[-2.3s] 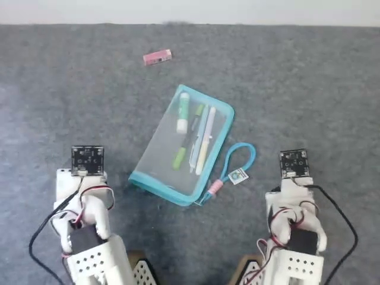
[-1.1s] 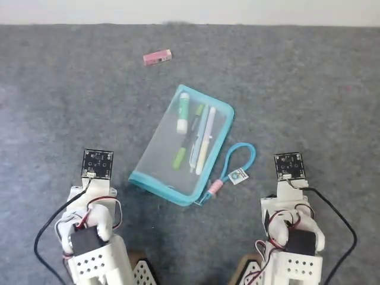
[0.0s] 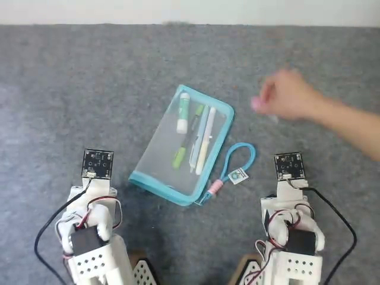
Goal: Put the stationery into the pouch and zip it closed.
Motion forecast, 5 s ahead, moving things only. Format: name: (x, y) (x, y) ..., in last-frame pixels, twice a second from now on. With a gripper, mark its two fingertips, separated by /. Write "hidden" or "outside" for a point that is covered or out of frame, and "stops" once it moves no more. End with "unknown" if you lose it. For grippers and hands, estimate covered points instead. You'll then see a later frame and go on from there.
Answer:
pink eraser: (260, 106) (259, 147) stops
right gripper: (280, 186)/(286, 186) (280, 186)/(286, 186) (280, 186)/(286, 186) (280, 186)/(286, 186) (317, 201)/(323, 203) (334, 216)/(339, 219) (346, 228)/(350, 233) (307, 200)/(312, 201) (289, 188)/(294, 188) stops

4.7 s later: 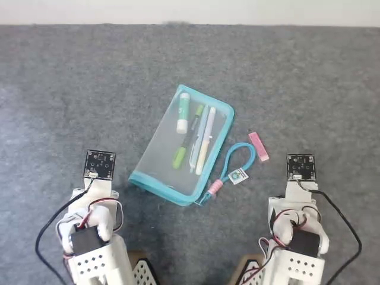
left gripper: (100, 185)/(106, 185) (100, 185)/(106, 185) (100, 185)/(106, 185) (100, 185)/(106, 185) (100, 185)/(106, 185) (100, 185)/(106, 185) (100, 185)/(106, 185) (100, 185)/(106, 185) (101, 183)/(107, 184) (101, 170)/(108, 172) (95, 149)/(105, 151)
right gripper: (289, 188)/(294, 188) (289, 188)/(294, 188) (289, 188)/(294, 188) (289, 188)/(294, 188) (289, 188)/(294, 188) (289, 188)/(294, 188) (289, 188)/(294, 188) (289, 188)/(294, 188) (286, 186)/(292, 185) (273, 175)/(280, 173) (264, 168)/(274, 163)

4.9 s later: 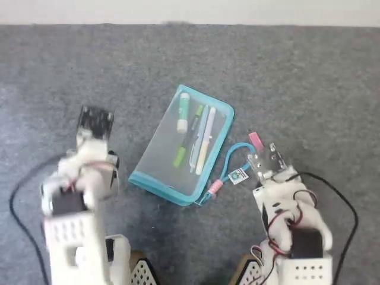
pink eraser: (259, 147) (259, 147) (259, 147) hidden (255, 150) (257, 149) (249, 158) (246, 162) stops
left gripper: (95, 151)/(104, 153) (93, 138)/(105, 142) (79, 143)/(91, 146) (76, 144)/(88, 147) (76, 145)/(90, 149) (94, 156)/(109, 165) (107, 166)/(122, 179) (106, 165)/(121, 177) (117, 169)/(133, 182) (123, 166)/(138, 180) (125, 159)/(133, 166)
right gripper: (266, 174)/(275, 170) (256, 145)/(270, 138) (249, 144)/(266, 135) (249, 149)/(261, 143) (249, 151)/(260, 148) (252, 154)/(263, 150) (246, 164)/(257, 160) (243, 168)/(254, 163) stops

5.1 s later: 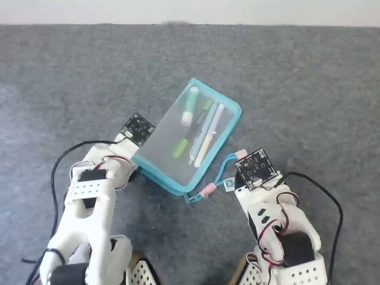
mesh pouch with blue trim: (187, 137) (185, 131) (195, 127) (213, 113) (213, 110) (214, 106) (214, 103) (214, 103) (214, 103) (214, 104) (215, 109)
left gripper: (126, 157)/(132, 163) (119, 148)/(125, 152) (134, 145)/(139, 150) (152, 125)/(157, 129) (149, 121)/(159, 123) (146, 116)/(161, 117) (144, 112)/(163, 111) (146, 112)/(163, 108) (148, 113)/(164, 105) (149, 113)/(163, 104) (147, 111)/(158, 109)

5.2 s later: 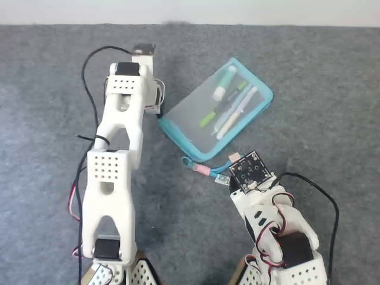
mesh pouch with blue trim: (215, 110) (221, 117) (226, 123) (226, 123) (226, 123) (228, 119) (230, 114) (231, 109) (233, 105) stops
left gripper: (145, 111)/(156, 112) (143, 104)/(155, 108) (141, 97)/(154, 104) (73, 121)/(88, 117) (26, 140)/(40, 135) stops
right gripper: (237, 172)/(248, 166) (237, 176)/(248, 170) (237, 180)/(248, 173) (205, 171)/(214, 164) (197, 168)/(205, 161) (200, 160)/(210, 155) (201, 161)/(210, 155) (201, 161)/(211, 156) (200, 163)/(209, 157) (195, 169)/(205, 163) (198, 173)/(207, 167)

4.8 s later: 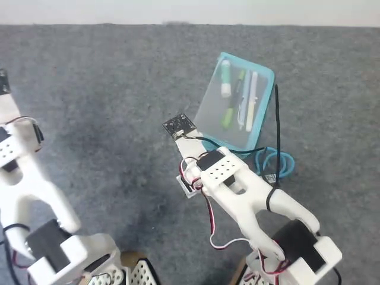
mesh pouch with blue trim: (233, 105) (233, 105) (233, 104) (232, 102) (232, 101) (235, 100) (237, 99) (239, 97) stops
right gripper: (197, 172)/(206, 166) (199, 174)/(209, 168) (202, 166)/(212, 161) (205, 157)/(215, 153) (208, 149)/(218, 145) (209, 146)/(219, 143) (210, 143)/(220, 140) (211, 140)/(221, 138) (212, 146)/(222, 143) (214, 146)/(225, 143) (219, 138)/(229, 135)

